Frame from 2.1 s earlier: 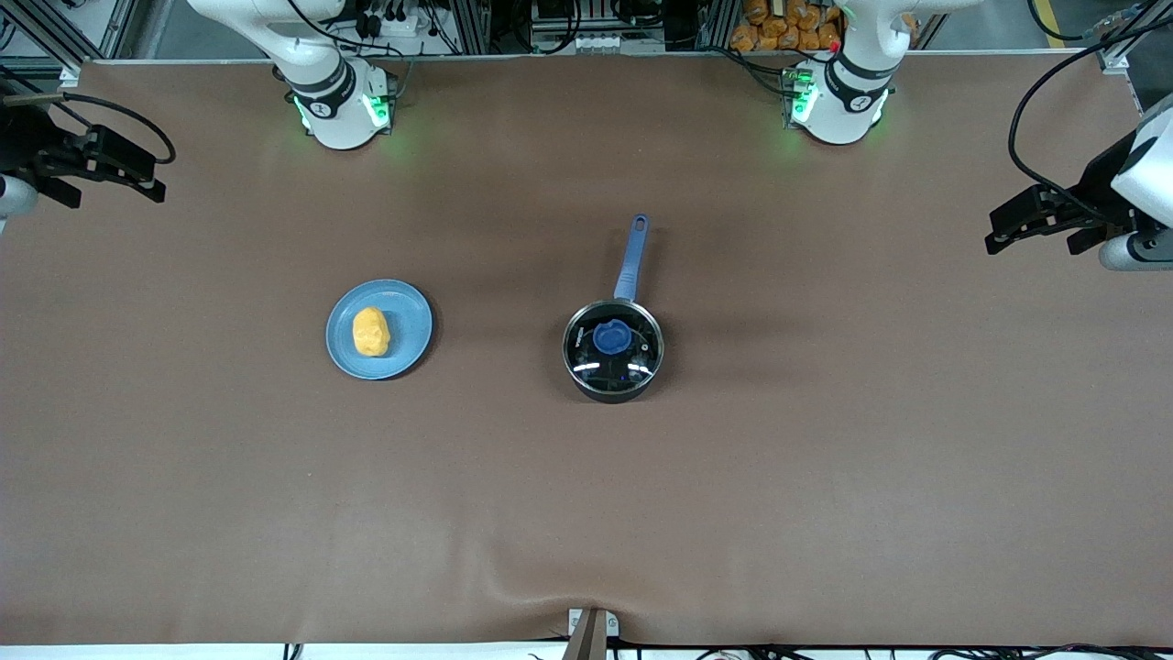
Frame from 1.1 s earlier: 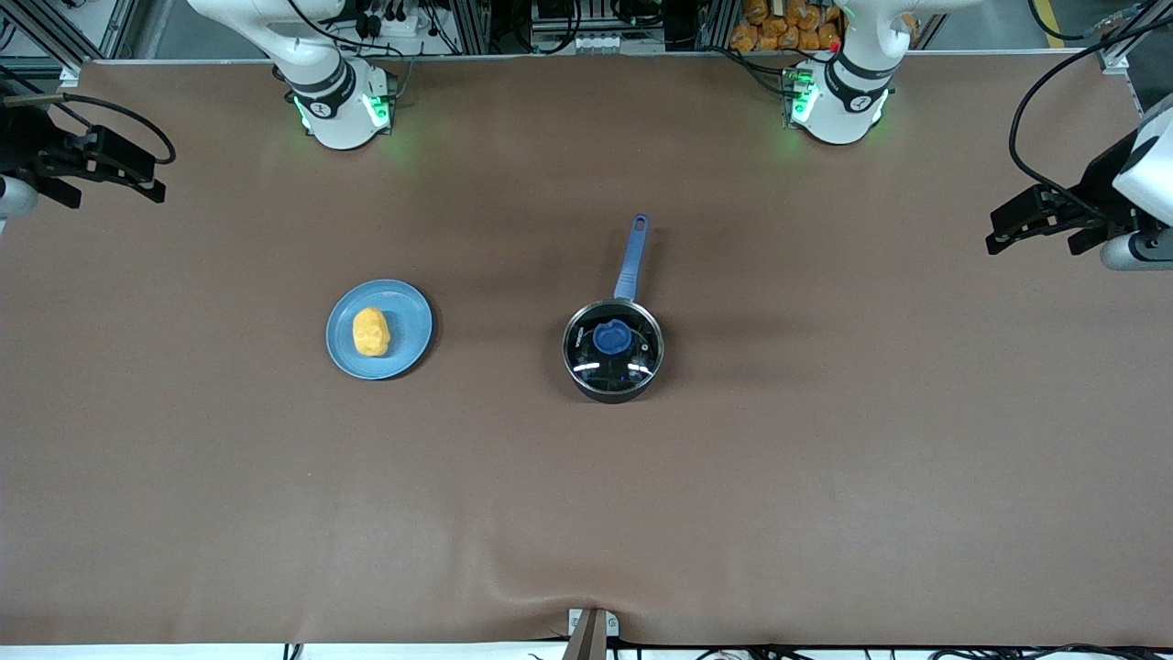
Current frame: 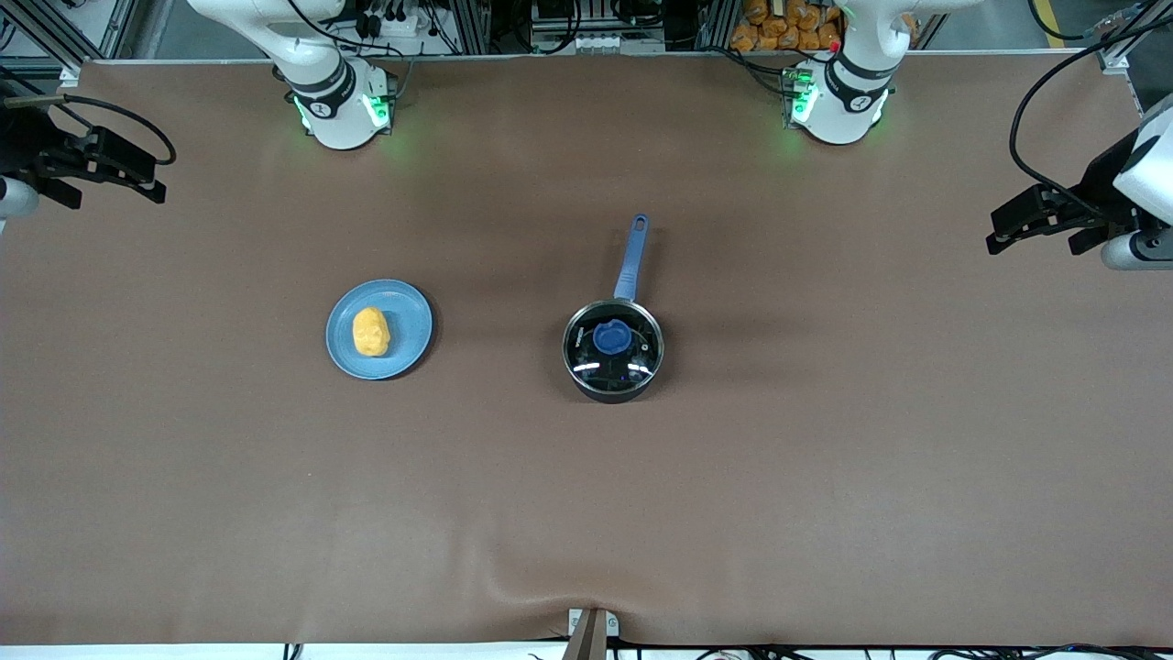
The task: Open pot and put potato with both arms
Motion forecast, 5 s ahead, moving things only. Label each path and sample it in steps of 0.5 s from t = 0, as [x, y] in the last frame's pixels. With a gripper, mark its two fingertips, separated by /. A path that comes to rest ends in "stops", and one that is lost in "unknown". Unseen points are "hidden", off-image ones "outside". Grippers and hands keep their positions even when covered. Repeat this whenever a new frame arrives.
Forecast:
robot's left gripper: [992, 248]/[1068, 247] [993, 248]/[1069, 247] [992, 248]/[1068, 247] [916, 256]/[987, 256] [709, 289]/[773, 281] [633, 325]/[688, 314] [595, 333]/[647, 321] [587, 338]/[638, 327] [589, 341]/[640, 329] [587, 341]/[637, 329] [595, 343]/[626, 335]

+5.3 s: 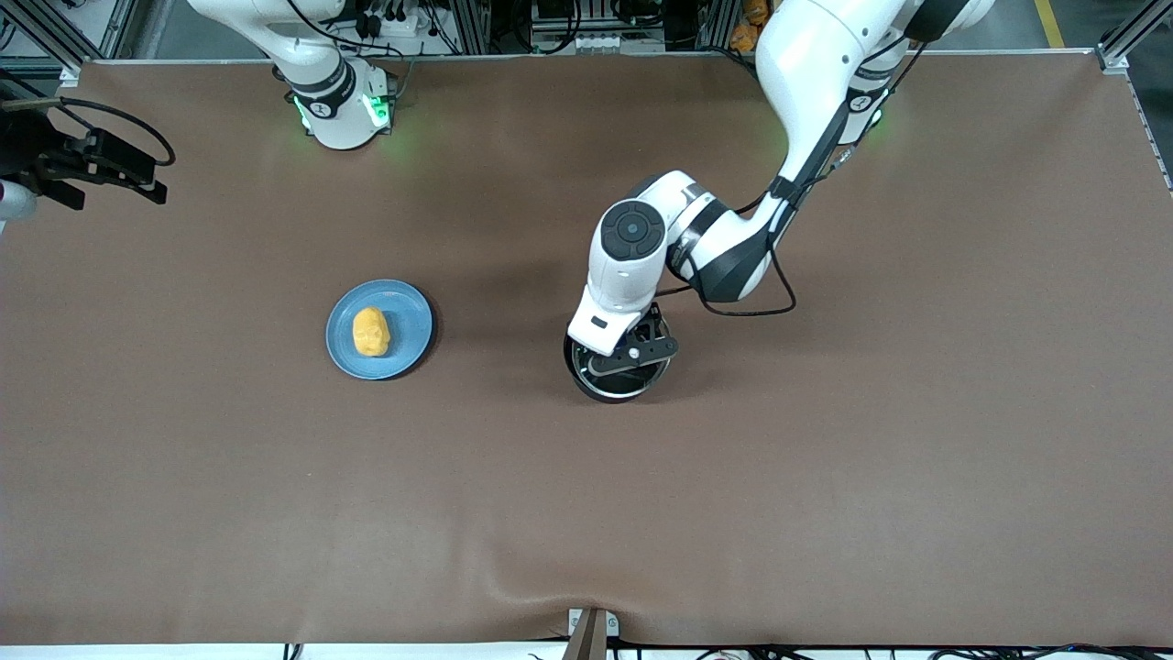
glass lid with blue knob: [619, 350] [685, 358] [750, 362] [816, 359] [877, 356] [859, 370] [848, 376] stops
yellow potato: [370, 332] [370, 332] [370, 332] [370, 332] [370, 332] [370, 332] [370, 332] [372, 333] [374, 336] [395, 339] [474, 345]
robot's left gripper: [593, 346]/[625, 338] [634, 353]/[669, 343] [764, 337]/[801, 332] [834, 336]/[869, 334] [856, 350]/[888, 350] [835, 369]/[864, 370] [831, 368]/[867, 369] [827, 369]/[874, 370] [866, 347]/[919, 349] [925, 285]/[988, 288] [969, 246]/[1040, 251]
robot's right gripper: [85, 201]/[161, 196] [86, 201]/[162, 196] [88, 202]/[164, 197] [128, 243]/[196, 238] [171, 272]/[235, 266] [252, 321]/[306, 317] [319, 339]/[367, 334] [336, 339]/[382, 334] [355, 340]/[388, 336] [361, 348]/[392, 344] [463, 354]/[499, 351]

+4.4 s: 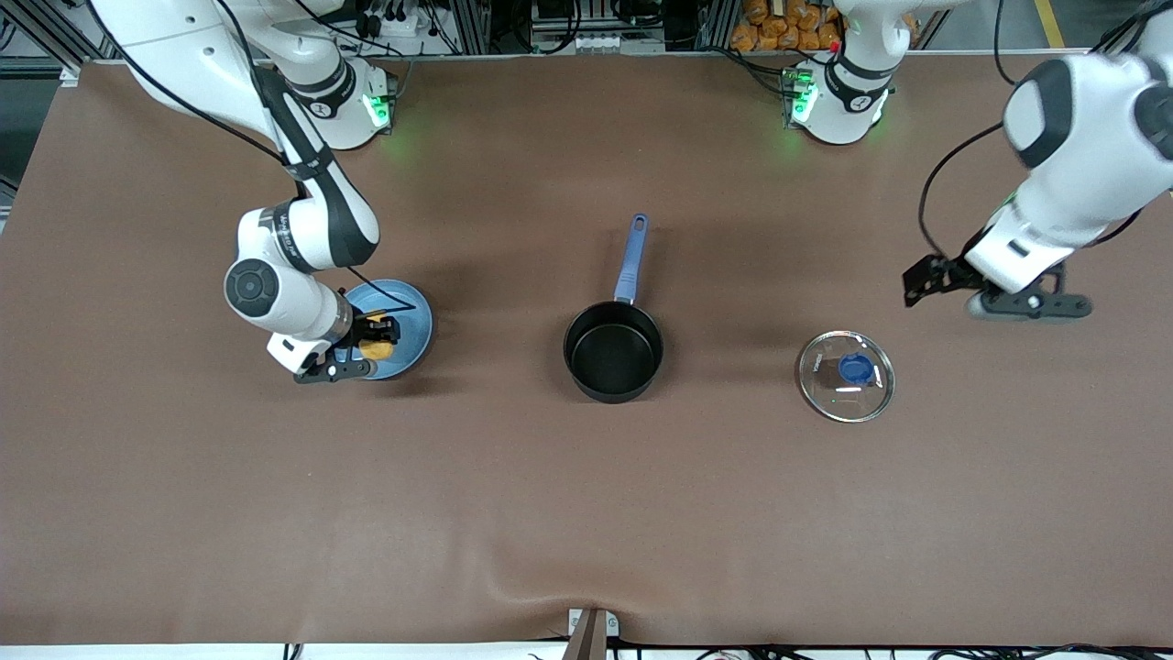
yellow potato: [376, 337] [453, 344] [557, 351] [604, 351] [616, 348] [620, 350] [623, 351] [634, 350] stops
robot's left gripper: [911, 301]/[972, 304] [961, 252]/[1031, 256] [990, 238]/[1066, 242] [999, 234]/[1075, 237] [1011, 229]/[1088, 232] [1003, 221]/[1079, 226] [1001, 225]/[1076, 230] [1002, 230]/[1077, 234] [1007, 230]/[1083, 234] stops
robot's right gripper: [359, 344]/[390, 340] [429, 353]/[465, 348] [550, 359]/[586, 361] [591, 354]/[625, 356] [602, 347]/[634, 348] [603, 352]/[634, 353] [593, 359]/[639, 360] [578, 359]/[632, 362] [404, 349]/[469, 366] [235, 311]/[303, 327] [113, 254]/[197, 258]

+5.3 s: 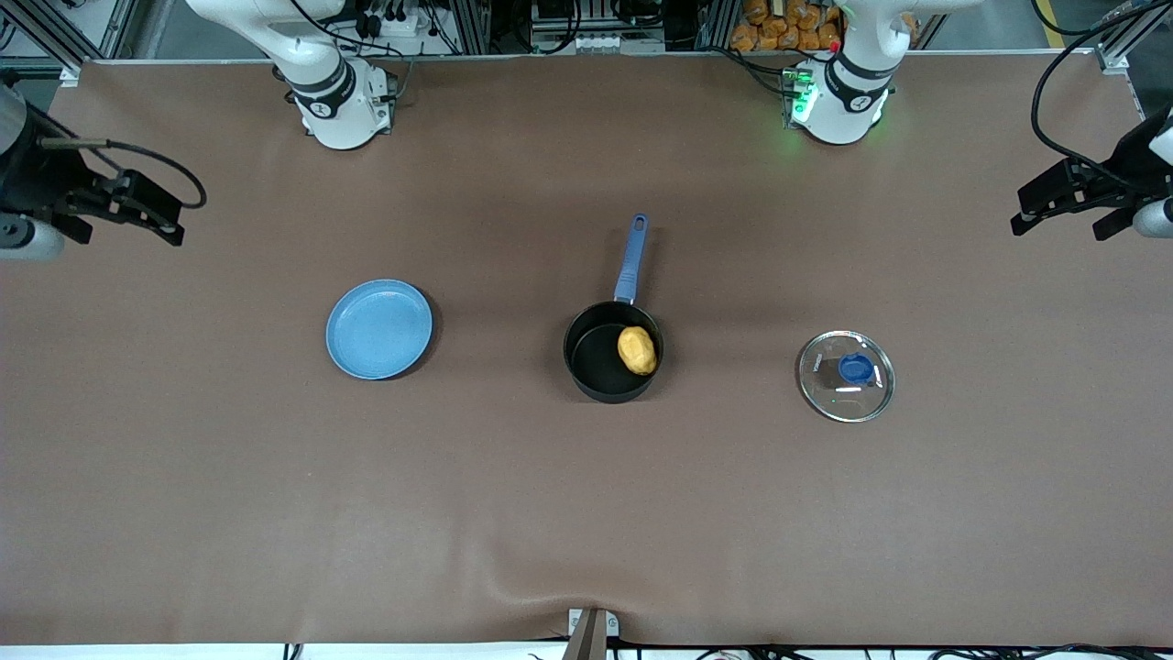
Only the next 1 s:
robot's right gripper: [91, 235]/[176, 236] [68, 222]/[154, 215] [67, 226]/[152, 218]

